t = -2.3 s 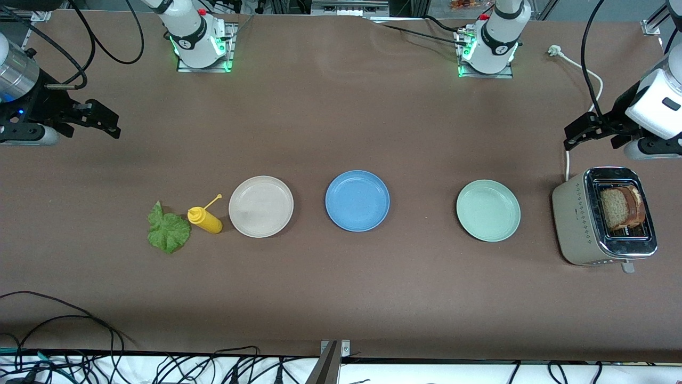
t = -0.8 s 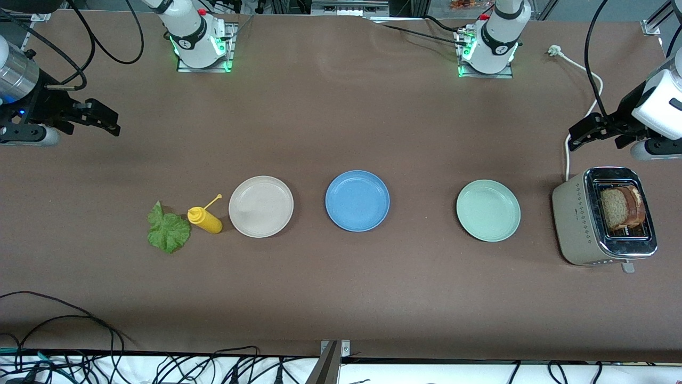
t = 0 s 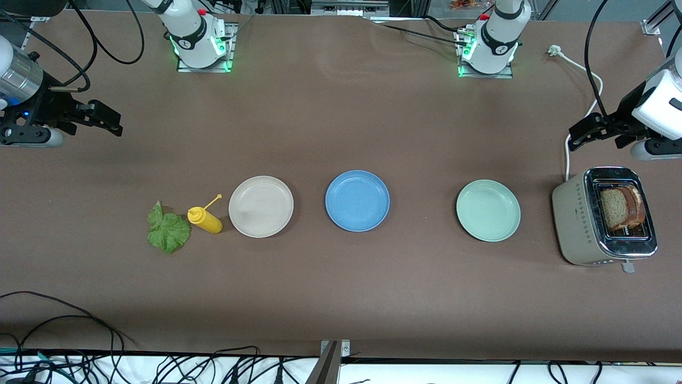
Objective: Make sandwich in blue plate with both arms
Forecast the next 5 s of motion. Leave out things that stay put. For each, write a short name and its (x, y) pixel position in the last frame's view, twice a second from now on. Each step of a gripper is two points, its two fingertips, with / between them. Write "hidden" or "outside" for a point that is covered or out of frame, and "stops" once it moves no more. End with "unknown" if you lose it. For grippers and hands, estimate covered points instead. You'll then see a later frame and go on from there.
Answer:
robot's left gripper: (572, 146)/(615, 144) (572, 146)/(615, 144) (572, 146)/(615, 144) (572, 146)/(615, 144) (572, 146)/(615, 144) (572, 146)/(615, 144) (585, 149)/(627, 145) (598, 184)/(640, 179) (606, 217)/(646, 215) (605, 228)/(640, 228) (606, 232)/(641, 231)

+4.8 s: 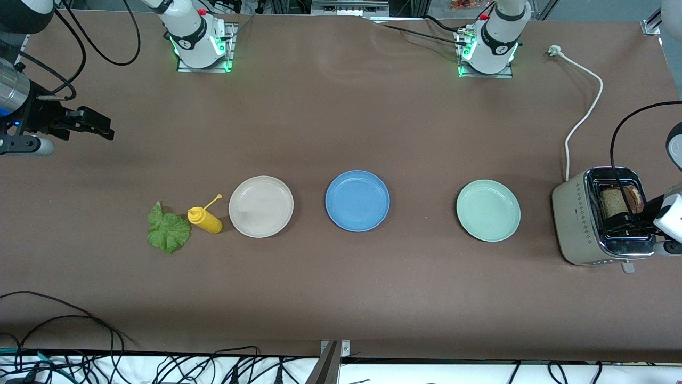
bread slice: (613, 209) (613, 209) (613, 209) (613, 209) (611, 207) (610, 205) (605, 203) (601, 201) (604, 197) (607, 192) (561, 190)
robot's left gripper: (605, 231)/(641, 231) (602, 232)/(635, 232) (596, 229)/(628, 228) (593, 224)/(624, 223) (590, 220)/(621, 218) (588, 217)/(618, 215) (595, 215)/(609, 213) (598, 210)/(603, 210) (603, 205)/(607, 205) (616, 197)/(620, 197) (571, 196)/(576, 196)

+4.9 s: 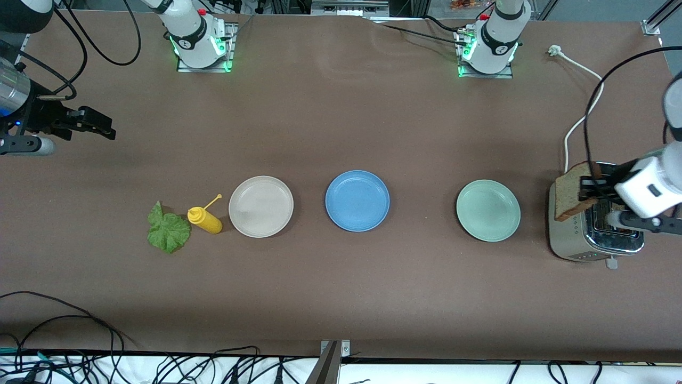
bread slice: (572, 191) (479, 179) (404, 180) (361, 188) (357, 193) (357, 195) (359, 201) stops
robot's left gripper: (579, 196)/(583, 197) (492, 184)/(496, 185) (394, 178)/(397, 179) (359, 197)/(361, 198) (358, 198)/(360, 199) (357, 200)/(363, 203) (370, 209)/(392, 219) (405, 217)/(431, 230) (463, 225)/(497, 237) (527, 184)/(569, 196) (552, 165)/(594, 176)
robot's right gripper: (71, 136)/(112, 136) (72, 136)/(112, 136) (72, 137)/(113, 136) (81, 151)/(120, 151) (98, 177)/(135, 177) (117, 203)/(151, 203) (141, 227)/(172, 227) (151, 227)/(180, 225) (149, 220)/(177, 216) (147, 223)/(175, 217) (151, 229)/(178, 222)

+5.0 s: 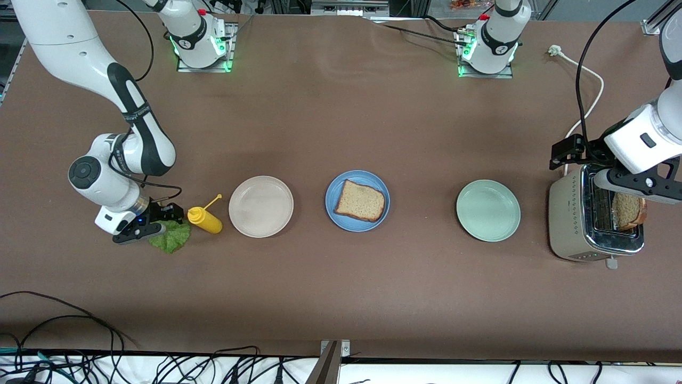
green lettuce leaf: (168, 229) (169, 225) (164, 212) (166, 190) (202, 171) (274, 178) (324, 186) (353, 185) (364, 185) (364, 190) (364, 195)
robot's left gripper: (552, 165)/(595, 175) (560, 144)/(602, 154) (570, 132)/(613, 140) stops
robot's right gripper: (151, 229)/(178, 222) (159, 230)/(169, 227) (168, 218)/(170, 218) (158, 194)/(160, 193) (204, 175)/(206, 175) (271, 184)/(273, 184) (317, 189)/(318, 190) (344, 184)/(346, 185) (363, 188)/(365, 188) (362, 191)/(367, 194) (349, 192)/(373, 201)

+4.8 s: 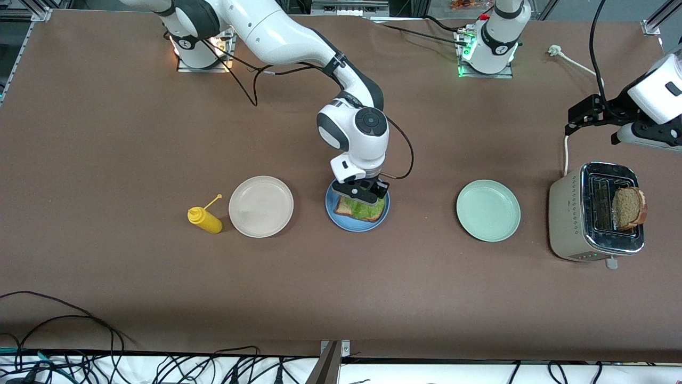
robot's right gripper: (352, 192)/(371, 199) (338, 196)/(367, 202) (278, 211)/(312, 211) (205, 206)/(239, 198) (159, 192)/(191, 178) (137, 193)/(163, 172) (147, 202)/(162, 176) (170, 212)/(175, 183) (185, 222)/(188, 193) (192, 226)/(195, 198) (202, 233)/(206, 205)

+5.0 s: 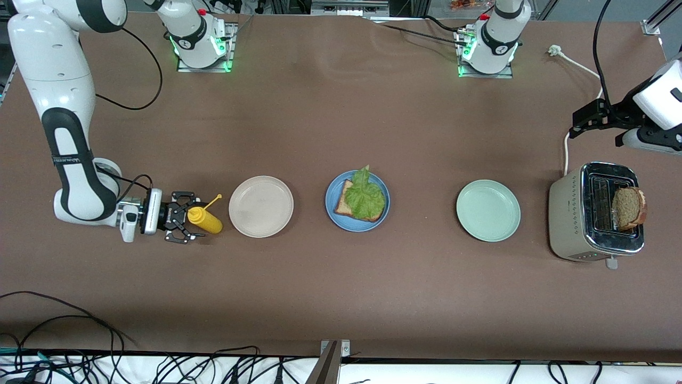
yellow mustard bottle: (206, 220) (206, 220) (208, 228) (207, 228) (223, 221) (254, 202) (281, 183) (293, 178) (296, 180) stops
robot's right gripper: (203, 233)/(207, 205) (210, 237)/(214, 212) (214, 235)/(216, 228) (210, 231)/(211, 226) (218, 220)/(219, 217) (243, 206)/(245, 203) (270, 184)/(272, 181) (280, 179)/(281, 177) (279, 183)/(279, 180) stops

